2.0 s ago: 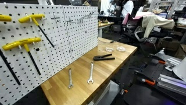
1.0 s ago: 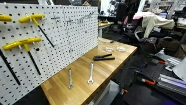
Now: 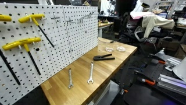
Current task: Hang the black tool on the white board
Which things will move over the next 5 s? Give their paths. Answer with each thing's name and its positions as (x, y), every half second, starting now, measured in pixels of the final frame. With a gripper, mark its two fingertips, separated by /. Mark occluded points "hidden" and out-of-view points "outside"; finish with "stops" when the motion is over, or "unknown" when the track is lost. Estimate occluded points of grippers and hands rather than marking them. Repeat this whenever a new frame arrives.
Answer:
gripper: (123, 30)/(117, 38) (121, 37)/(120, 47) (111, 43)/(110, 51) (110, 43)/(108, 52) (108, 45)/(106, 53) (104, 49)/(103, 57) (104, 51)/(103, 58) (105, 54)/(105, 61) (104, 55)/(105, 62) (104, 55)/(105, 62) (102, 52)/(102, 59)

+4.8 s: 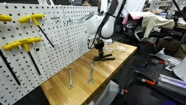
black crimping pliers: (103, 57) (103, 57) (103, 57) (103, 57) (104, 58) (103, 58) (100, 55) (96, 53) (94, 49) (91, 45) (88, 46)
gripper: (103, 54)/(103, 60) (105, 53)/(106, 59) (109, 55)/(109, 62) (106, 56)/(107, 61) (106, 57)/(107, 61) (107, 60)/(107, 61) (105, 59)/(105, 60) (98, 54)/(97, 55) (100, 49)/(99, 50) (93, 47)/(92, 48) (86, 47)/(85, 48)

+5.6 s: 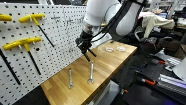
black crimping pliers: (85, 49) (84, 47) (81, 45) (84, 45) (84, 43) (84, 39) (84, 36) (83, 32) (82, 28) (82, 28) (83, 30)
gripper: (85, 52)/(83, 53) (84, 50)/(82, 51) (82, 48)/(80, 49) (85, 50)/(84, 51) (85, 50)/(83, 51) (82, 45)/(80, 46) (84, 41)/(83, 41) (82, 34)/(80, 35) (82, 32)/(80, 32) (82, 32)/(80, 33) (84, 36)/(82, 37)

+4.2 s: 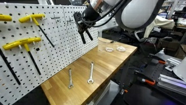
black crimping pliers: (82, 27) (83, 29) (83, 31) (83, 31) (82, 30) (82, 30) (82, 30) (81, 31) (79, 32) (76, 32) (74, 33)
gripper: (82, 32)/(80, 32) (83, 35)/(81, 35) (83, 36)/(81, 36) (81, 36)/(79, 37) (82, 35)/(80, 36) (82, 35)/(80, 36) (81, 35)/(80, 36) (81, 36)/(79, 36) (79, 36)/(78, 37) (78, 37)/(76, 38) (79, 37)/(75, 39)

